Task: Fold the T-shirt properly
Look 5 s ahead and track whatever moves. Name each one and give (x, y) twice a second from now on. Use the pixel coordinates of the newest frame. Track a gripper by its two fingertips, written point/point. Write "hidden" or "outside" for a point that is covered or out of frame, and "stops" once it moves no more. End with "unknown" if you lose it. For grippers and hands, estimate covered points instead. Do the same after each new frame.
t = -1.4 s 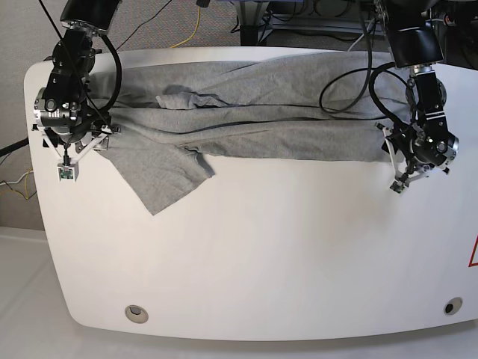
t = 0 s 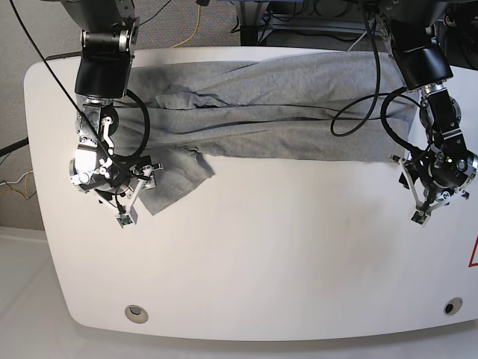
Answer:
grey T-shirt: (239, 114) (239, 115) (239, 115) (240, 114) (241, 113) (242, 111) (243, 109) (243, 106) stops
robot's left gripper: (423, 195)/(408, 187) (423, 195)/(408, 187) (421, 195)/(405, 187) (418, 195)/(402, 187) (415, 195)/(400, 187) (415, 195)/(400, 187) (414, 195)/(399, 186) (406, 191)/(391, 183) (404, 187)/(389, 179) stops
robot's right gripper: (151, 185)/(128, 190) (164, 189)/(142, 193) (159, 184)/(150, 185) (157, 179)/(155, 180) (148, 162)/(146, 163) (131, 162)/(129, 162) (133, 138)/(131, 139) (121, 126)/(119, 126) (119, 123)/(118, 124) (120, 121)/(118, 122) (125, 120)/(113, 124)

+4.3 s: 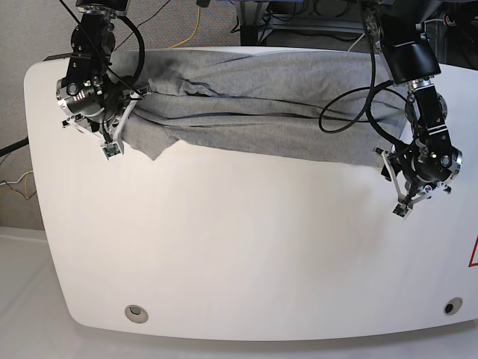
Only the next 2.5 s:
robot's left gripper: (404, 188)/(389, 179) (404, 183)/(389, 175) (404, 183)/(389, 175) (404, 183)/(389, 175) (400, 185)/(385, 177) (391, 185)/(376, 177)
robot's right gripper: (120, 121)/(118, 122) (120, 121)/(118, 122) (131, 118)/(107, 126) (126, 139)/(102, 146) (112, 175)/(88, 181) (111, 175)/(88, 180)

